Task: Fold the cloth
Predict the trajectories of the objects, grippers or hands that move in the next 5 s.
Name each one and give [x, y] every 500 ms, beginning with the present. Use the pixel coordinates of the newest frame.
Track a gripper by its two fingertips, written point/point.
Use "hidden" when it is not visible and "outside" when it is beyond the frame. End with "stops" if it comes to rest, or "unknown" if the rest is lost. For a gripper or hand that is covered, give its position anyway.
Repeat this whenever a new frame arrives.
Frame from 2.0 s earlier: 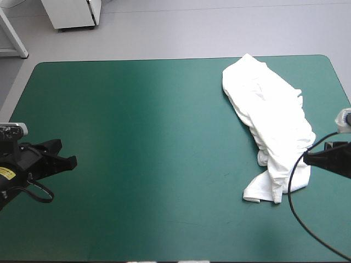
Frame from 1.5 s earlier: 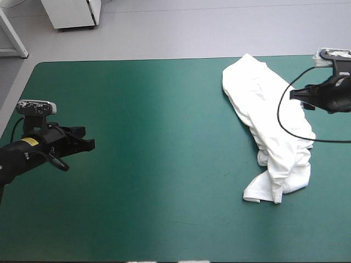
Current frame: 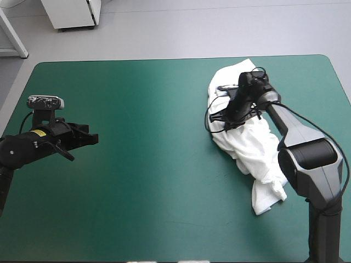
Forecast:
white T-shirt: [248, 131] [198, 158] [167, 176] [167, 180] [167, 184] stops
left gripper: [76, 131]/[88, 129] [76, 131]/[88, 129] [76, 130]/[88, 128] [77, 127]/[88, 126] [78, 124]/[89, 123] [72, 109]/[83, 109] [104, 127]/[115, 126] [110, 129]/[120, 130] [116, 132]/[125, 135] [118, 133]/[125, 136] [120, 134]/[125, 136]
right gripper: [228, 128]/[231, 127] [178, 169]/[182, 168] [153, 188]/[158, 186] [165, 174]/[173, 170] [176, 159]/[187, 154] [210, 182]/[223, 178] [223, 182]/[236, 193] [224, 182]/[236, 193] [225, 181]/[237, 193] [229, 192]/[240, 203] [234, 205]/[245, 215]

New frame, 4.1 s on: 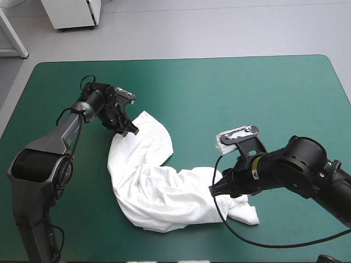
white T-shirt: [167, 184] [167, 184] [167, 184] [167, 184] [167, 184] [164, 175] [185, 128] [211, 72] [199, 98] [187, 125] [179, 135]
left gripper: [117, 133]/[126, 136] [118, 133]/[125, 136] [120, 134]/[125, 136] [122, 134]/[124, 135] [122, 134]/[124, 135] [116, 104]/[120, 105] [97, 54]/[102, 54] [76, 0]/[81, 0] [97, 18]/[102, 18] [119, 36]/[123, 35] [131, 70]/[134, 70]
right gripper: [225, 181]/[237, 193] [230, 194]/[241, 205] [235, 207]/[245, 217] [240, 220]/[250, 228] [242, 216]/[246, 220] [245, 163]/[248, 166] [283, 86]/[287, 89] [329, 6]/[334, 9] [280, 21]/[285, 24] [231, 38]/[236, 40] [228, 72]/[233, 73]

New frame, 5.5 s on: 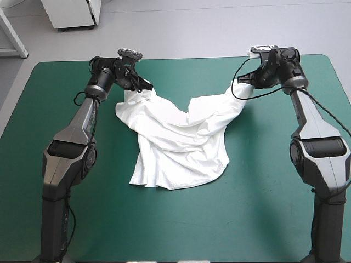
left gripper: [135, 89]/[139, 90] [132, 89]/[142, 90] [112, 64]/[124, 59] [107, 86]/[118, 82] [110, 117]/[121, 115] [120, 145]/[131, 145] [130, 172]/[141, 176] [135, 180]/[140, 181] stops
right gripper: [250, 85]/[254, 87] [253, 92]/[264, 92] [268, 63]/[283, 65] [286, 80]/[301, 82] [298, 97]/[312, 99] [298, 99]/[313, 101] [299, 102]/[314, 104] [299, 102]/[314, 104] [276, 102]/[291, 103] [245, 102]/[261, 101] [236, 101]/[252, 101]

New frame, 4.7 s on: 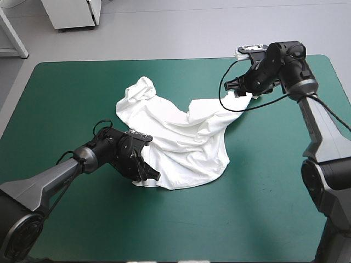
white T-shirt: [180, 136] [180, 136] [180, 136] [180, 136] [185, 118] [191, 97] [197, 77] [203, 103] [209, 136] [213, 142] [212, 142]
left gripper: [137, 180]/[140, 181] [137, 180]/[140, 181] [137, 180]/[140, 181] [137, 180]/[140, 181] [115, 130]/[119, 130] [89, 72]/[93, 72] [63, 14]/[68, 13] [81, 11]/[86, 9] [106, 16]/[111, 13] [151, 70]/[154, 71] [139, 80]/[142, 81]
right gripper: [237, 96]/[254, 96] [235, 105]/[251, 104] [244, 107]/[258, 108] [243, 109]/[247, 109] [260, 78]/[264, 78] [281, 41]/[286, 42] [302, 5]/[307, 6] [300, 8]/[305, 9] [294, 18]/[299, 19] [255, 60]/[260, 61] [249, 81]/[253, 82]

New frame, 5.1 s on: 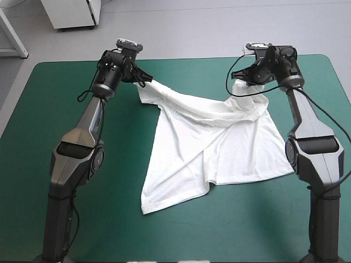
left gripper: [136, 81]/[139, 82] [133, 72]/[145, 72] [125, 65]/[139, 60] [94, 92]/[110, 93] [99, 138]/[115, 140] [125, 182]/[139, 187] [136, 198]/[147, 204] [140, 200]/[148, 204] [144, 203]/[148, 204] stops
right gripper: [249, 84]/[253, 84] [252, 78]/[266, 79] [270, 68]/[286, 70] [301, 124]/[322, 127] [306, 148]/[328, 152] [299, 145]/[318, 150] [298, 144]/[316, 149] [299, 146]/[318, 150] [301, 148]/[319, 150] [297, 153]/[315, 155] [293, 158]/[310, 160]

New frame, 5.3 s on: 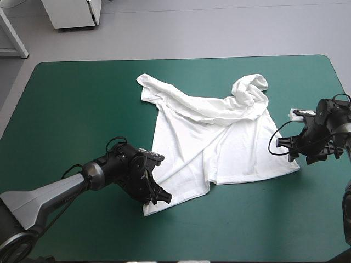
white T-shirt: [212, 142] [212, 142] [212, 142] [213, 135] [215, 91] [209, 96] [202, 117] [198, 95] [193, 71] [191, 67] [192, 79]
left gripper: [145, 203]/[149, 204] [145, 203]/[149, 204] [146, 203]/[150, 204] [152, 175]/[156, 177] [121, 44]/[126, 43] [107, 6]/[112, 4] [102, 0]/[107, 0] [107, 3]/[112, 3] [113, 6]/[118, 5] [121, 33]/[126, 33] [131, 73]/[135, 75]
right gripper: [290, 161]/[308, 163] [289, 171]/[305, 173] [288, 170]/[298, 171] [285, 144]/[289, 146] [307, 42]/[311, 44] [320, 9]/[325, 10] [328, 1]/[333, 1] [305, 6]/[310, 6] [281, 12]/[285, 13] [264, 32]/[268, 34] [256, 61]/[259, 62]

